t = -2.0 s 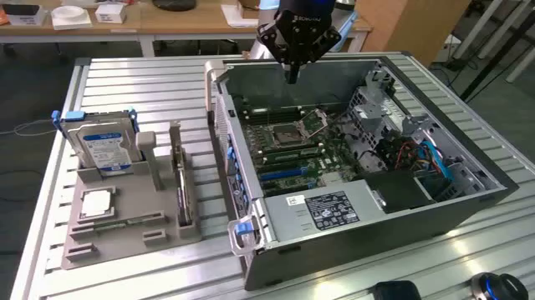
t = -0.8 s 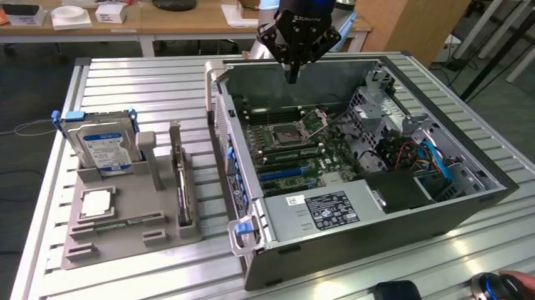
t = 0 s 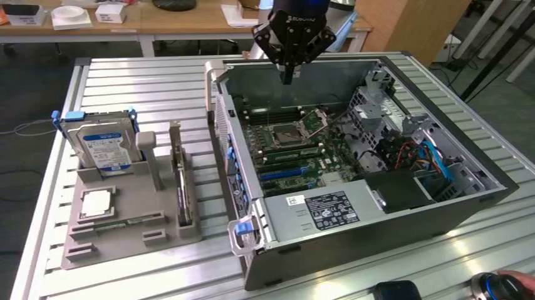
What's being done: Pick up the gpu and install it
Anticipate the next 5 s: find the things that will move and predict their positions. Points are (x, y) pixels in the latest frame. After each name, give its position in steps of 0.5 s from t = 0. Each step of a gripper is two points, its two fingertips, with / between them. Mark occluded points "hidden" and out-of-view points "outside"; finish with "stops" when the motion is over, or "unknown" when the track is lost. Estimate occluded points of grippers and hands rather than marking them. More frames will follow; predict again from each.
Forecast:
gripper: (284, 84)/(284, 84) (279, 85)/(279, 85) (275, 88)/(275, 88) (275, 91)/(275, 91) (268, 93)/(268, 93) (258, 95)/(258, 95) (249, 97)/(249, 97) (240, 100)/(240, 100) (231, 102)/(231, 102) (221, 105)/(221, 105) (215, 108)/(215, 108)

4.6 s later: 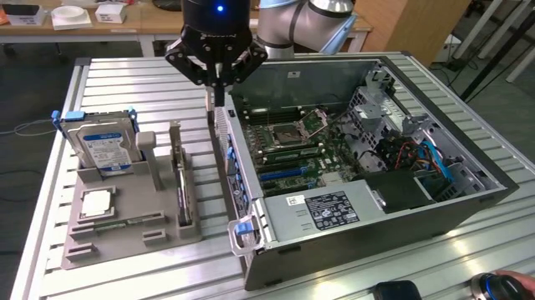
gripper: (219, 106)/(219, 106) (215, 108)/(215, 108) (212, 110)/(212, 110) (209, 110)/(209, 110) (201, 112)/(201, 112) (191, 113)/(191, 113) (185, 115)/(185, 115) (182, 117)/(182, 117) (179, 119)/(178, 119) (176, 122)/(176, 122) (176, 126)/(176, 126)

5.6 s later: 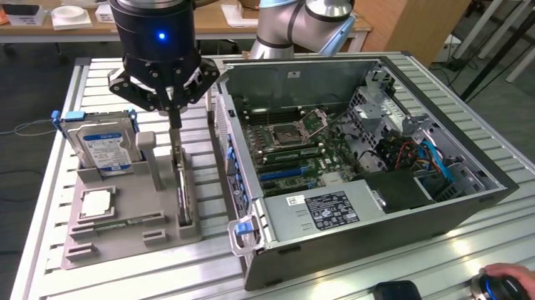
gripper: (176, 128)/(176, 128) (176, 128)/(176, 128) (176, 128)/(176, 128) (177, 130)/(176, 130) (177, 135)/(176, 135) (177, 139)/(177, 139) (177, 144)/(177, 144) (177, 148)/(176, 148) (176, 152)/(176, 152) (176, 156)/(176, 156) (176, 160)/(176, 160)

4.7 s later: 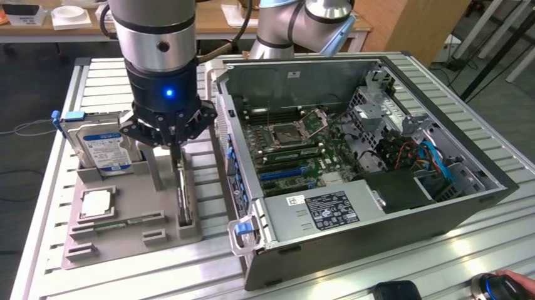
gripper: (176, 158)/(176, 158) (177, 161)/(177, 161) (177, 162)/(177, 162) (177, 162)/(177, 162) (177, 163)/(177, 163) (177, 163)/(177, 163) (177, 165)/(177, 165) (178, 167)/(177, 167) stops

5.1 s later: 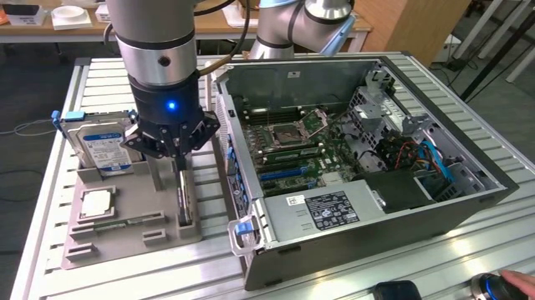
gripper: (181, 169)/(181, 169) (181, 168)/(181, 169) (181, 168)/(181, 168) (181, 167)/(181, 167) (181, 167)/(181, 167) (181, 167)/(181, 167) (181, 167)/(181, 167) (181, 167)/(181, 167) (185, 166)/(177, 168) (192, 164)/(170, 169) (198, 162)/(164, 170)

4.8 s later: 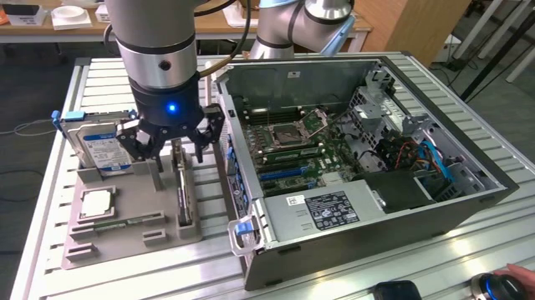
gripper: (196, 163)/(166, 170) (199, 161)/(162, 169) (199, 161)/(162, 169) (200, 163)/(163, 172) (200, 166)/(163, 175) (200, 166)/(163, 175) (200, 167)/(163, 175) (200, 168)/(164, 177) (200, 170)/(164, 179) stops

